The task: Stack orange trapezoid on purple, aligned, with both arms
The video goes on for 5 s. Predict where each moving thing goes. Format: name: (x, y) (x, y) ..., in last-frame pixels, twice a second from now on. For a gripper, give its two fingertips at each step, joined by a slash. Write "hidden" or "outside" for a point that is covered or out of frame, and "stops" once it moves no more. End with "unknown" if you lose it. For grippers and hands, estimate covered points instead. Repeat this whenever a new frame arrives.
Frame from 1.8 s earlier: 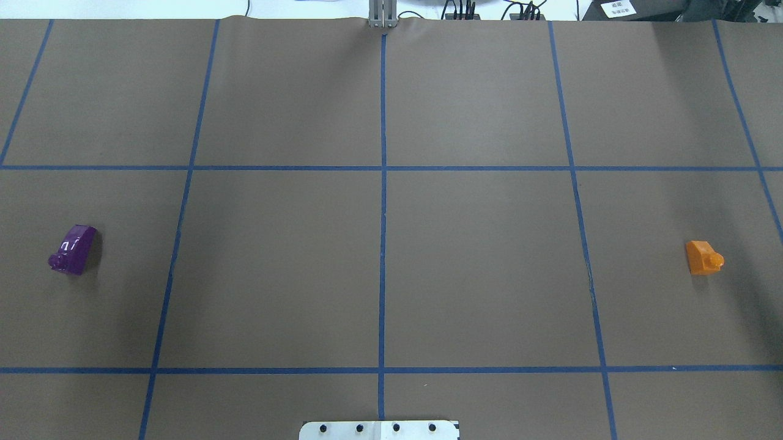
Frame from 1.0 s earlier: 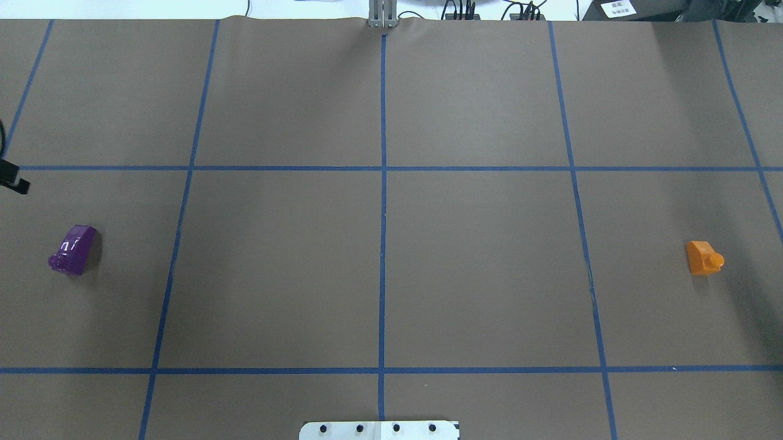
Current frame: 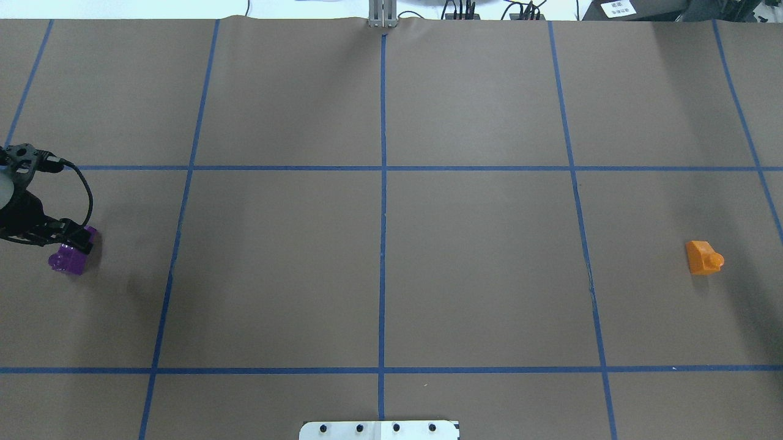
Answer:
purple trapezoid block: (73, 249) (73, 249) (76, 251) (138, 222) (237, 209) (320, 219) (359, 226) (379, 228) (384, 230) stops
robot's left gripper: (48, 242)/(89, 249) (46, 248)/(83, 257) (63, 255)/(79, 258) (122, 231)/(138, 231) (234, 209)/(250, 208) (318, 226)/(336, 226) (360, 231)/(378, 232) (372, 234)/(389, 233) (375, 237)/(392, 236) stops

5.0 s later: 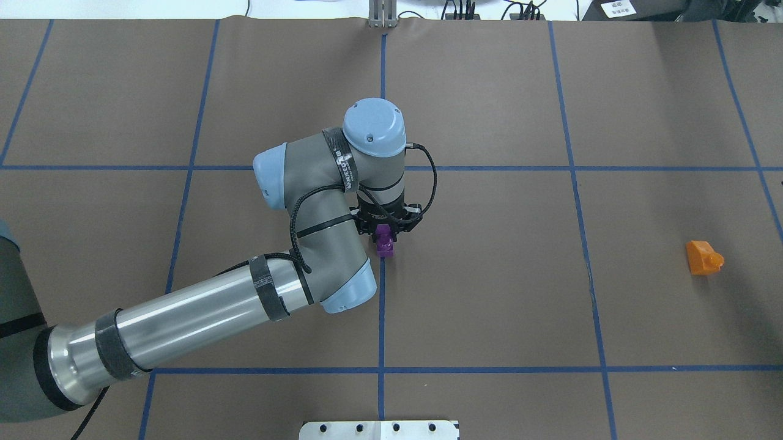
orange trapezoid block: (703, 258) (703, 258) (703, 258) (703, 258) (703, 258) (703, 258) (704, 259) (680, 241) (595, 228) (434, 237) (395, 241)
robot's left gripper: (376, 238)/(393, 238) (371, 239)/(398, 238) (369, 225)/(415, 222) (371, 213)/(418, 209) (371, 212)/(419, 206) (372, 211)/(420, 205) (372, 211)/(420, 204) (369, 206)/(417, 199) (278, 211)/(327, 206) (199, 210)/(247, 212) (185, 213)/(233, 214)
robot's right gripper: outside (774, 196)/outside (741, 209)/(781, 199) (690, 226)/(734, 223) (688, 242)/(734, 243) (689, 254)/(736, 254) (689, 262)/(719, 264) (672, 249)/(690, 251) (573, 216)/(590, 219) (417, 243)/(436, 245) (382, 247)/(400, 247)

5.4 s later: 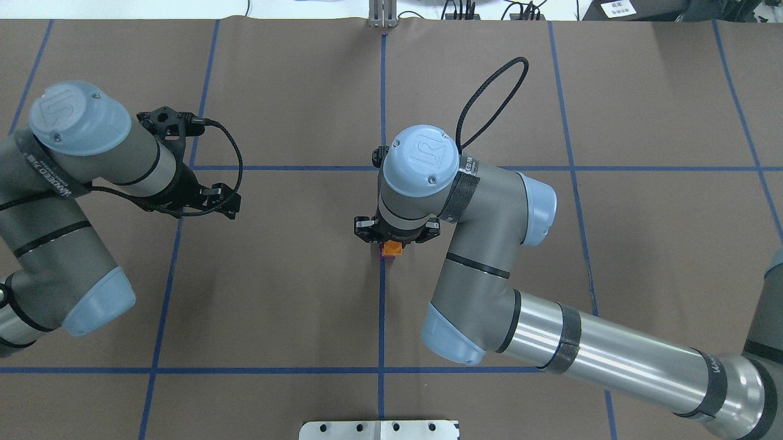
robot's left gripper: (184, 213)/(233, 214) (184, 213)/(233, 215) (185, 214)/(233, 216) (185, 215)/(234, 216) (186, 215)/(234, 216) (186, 215)/(234, 216) (186, 214)/(235, 215) (188, 215)/(237, 215) (189, 215)/(238, 214) (189, 214)/(238, 213) (154, 202)/(203, 205)
robot's right gripper: (381, 244)/(399, 244) (382, 237)/(400, 236) (379, 237)/(396, 236) (379, 241)/(396, 240) (379, 243)/(396, 241) (378, 244)/(395, 241) (378, 244)/(395, 242) (379, 245)/(396, 243) (365, 245)/(408, 240) (368, 227)/(416, 223) (446, 211)/(498, 209)

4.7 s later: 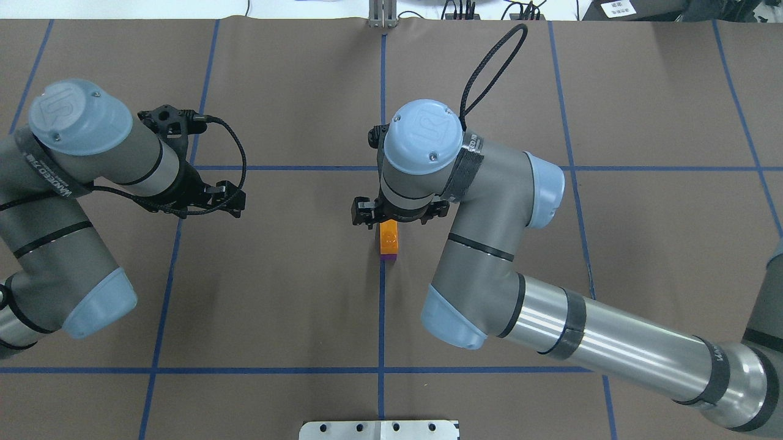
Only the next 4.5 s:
robot's left gripper: (185, 212)/(234, 212) (118, 193)/(168, 199) outside/(34, 170) outside outside outside outside outside stops
robot's right gripper: (384, 220)/(434, 216) (499, 205)/(551, 202) (684, 179)/(736, 169) outside outside stops

